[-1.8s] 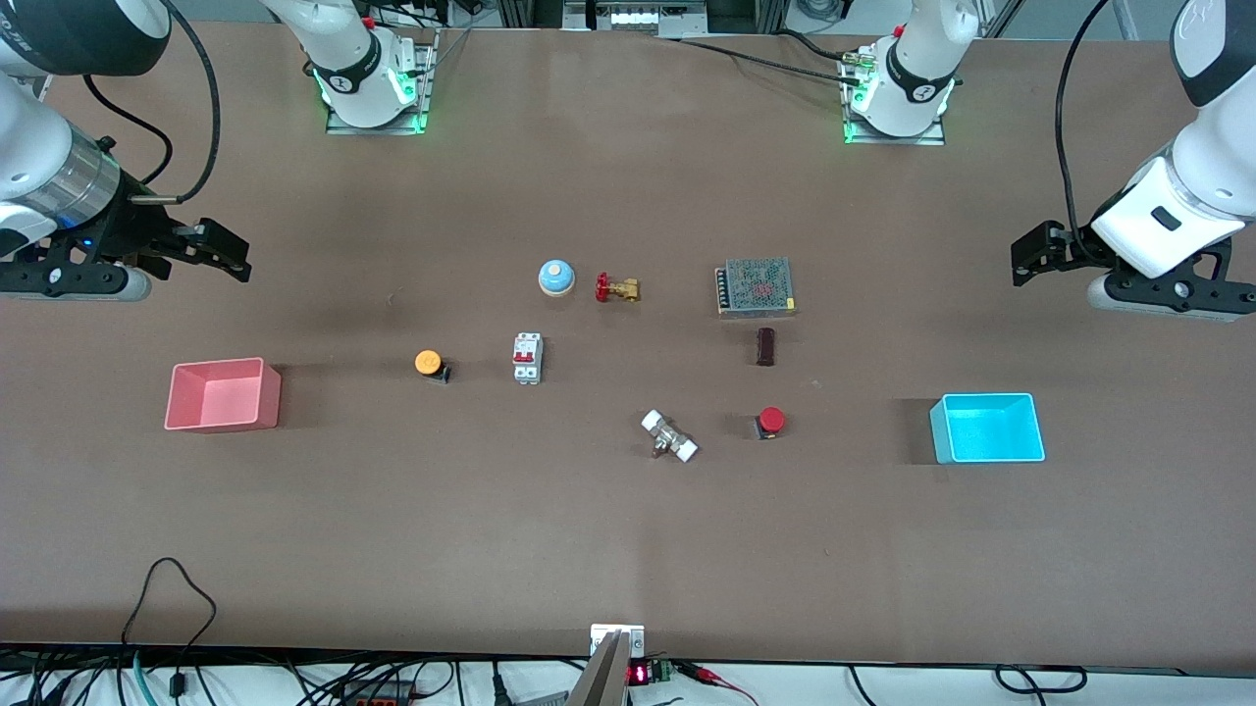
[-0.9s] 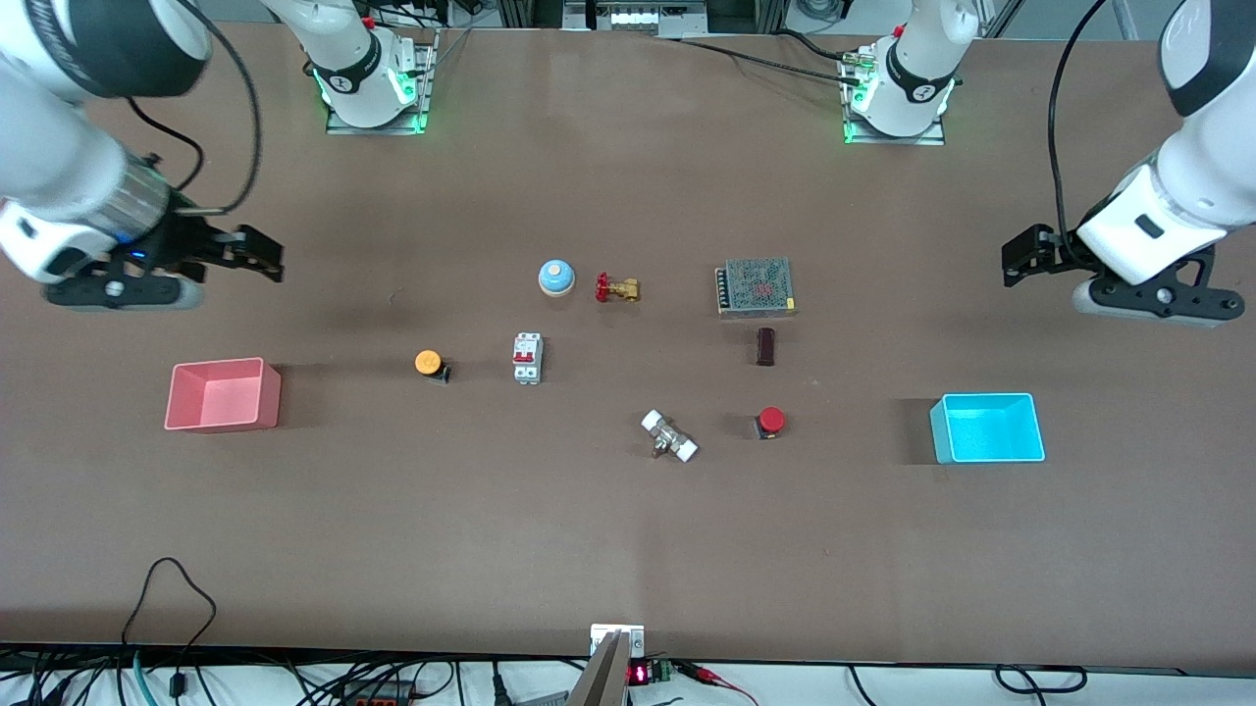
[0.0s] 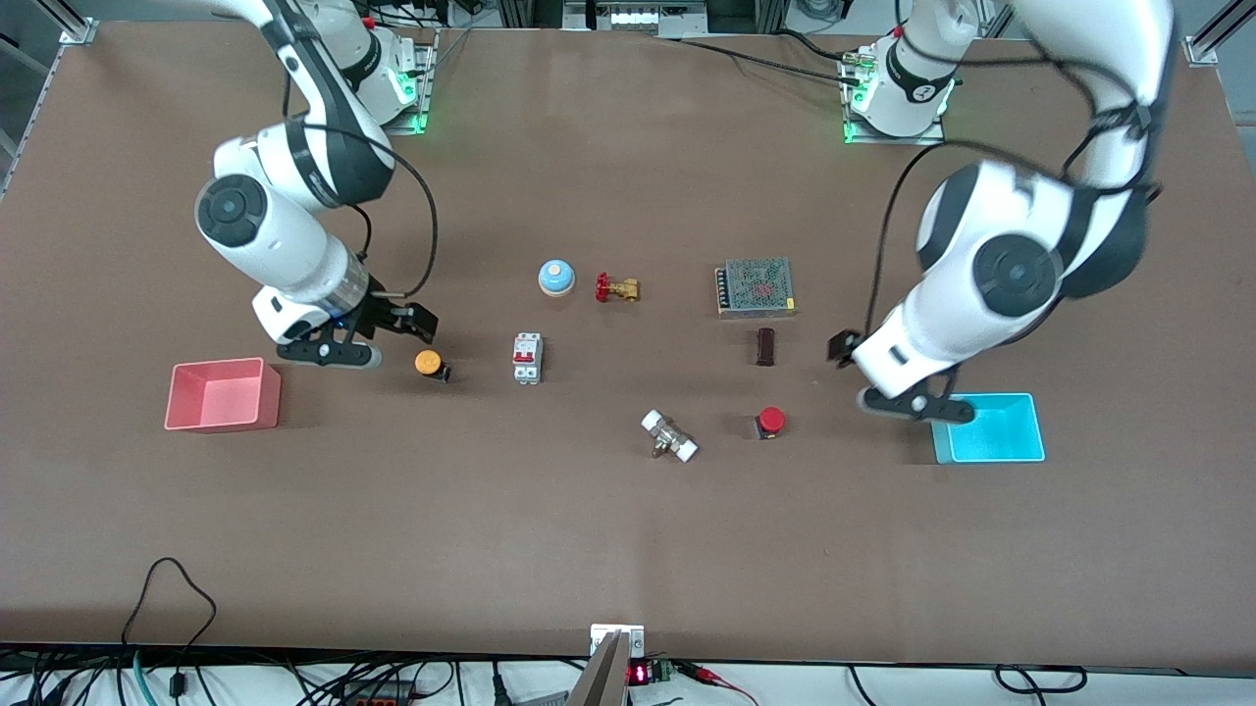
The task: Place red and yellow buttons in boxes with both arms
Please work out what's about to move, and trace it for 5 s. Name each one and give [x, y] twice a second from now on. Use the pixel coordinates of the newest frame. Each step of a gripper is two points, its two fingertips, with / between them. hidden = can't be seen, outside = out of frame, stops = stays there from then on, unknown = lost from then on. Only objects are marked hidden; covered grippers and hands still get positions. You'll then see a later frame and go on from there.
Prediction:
yellow button: [432, 365] [432, 365] [432, 365] [432, 365] [432, 365] [423, 365] [373, 365] [323, 365] [285, 375] [252, 388] [219, 401]
red button: [769, 422] [769, 422] hidden hidden hidden hidden hidden hidden hidden hidden [983, 424]
robot's left gripper: [842, 361]/[905, 370] [757, 420]/[815, 420] [737, 439]/[790, 433] [742, 431]/[794, 421] [751, 428]/[779, 422] [769, 435]/[788, 431] [876, 416]/[899, 415] [960, 415]/[983, 413] [991, 429]/[1013, 428] [973, 424]/[993, 422] [971, 428]/[990, 426]
robot's right gripper: [373, 334]/[427, 338] [392, 353]/[443, 356] [395, 355]/[447, 360] [405, 360]/[456, 363] [409, 363]/[456, 365] [425, 367]/[445, 367] [417, 373]/[437, 374] [320, 368]/[344, 367] [220, 371]/[244, 366] [193, 391]/[215, 385] [209, 408]/[230, 401]

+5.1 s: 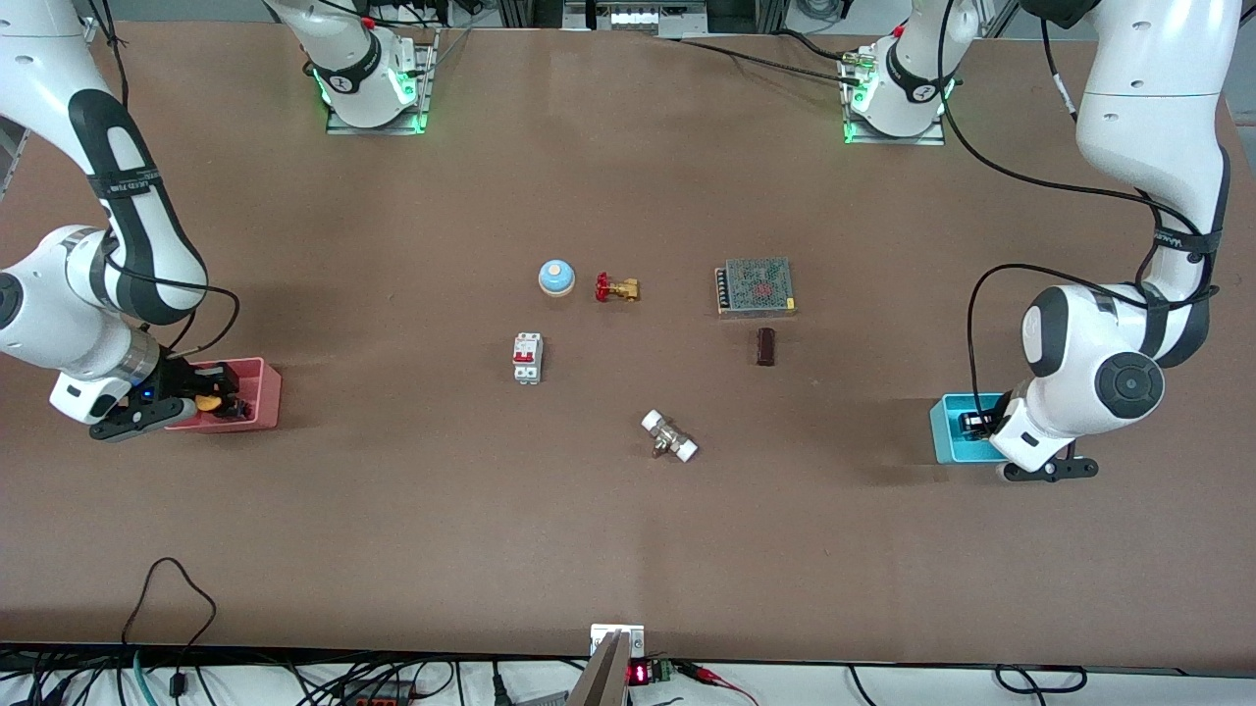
robot's left gripper: [969, 428]/[992, 426] [962, 426]/[1014, 422] [1005, 401]/[1072, 397] [1043, 384]/[1122, 380] [1036, 319]/[1118, 318] [1022, 286]/[1099, 286] [1018, 267]/[1094, 266] [1017, 263]/[1093, 261] stops
robot's right gripper: [213, 407]/[233, 400] [220, 405]/[241, 399] [213, 407]/[243, 397] [196, 409]/[247, 392] [165, 393]/[223, 375] [151, 321]/[223, 307] [170, 276]/[246, 261] [161, 268]/[240, 254] stops

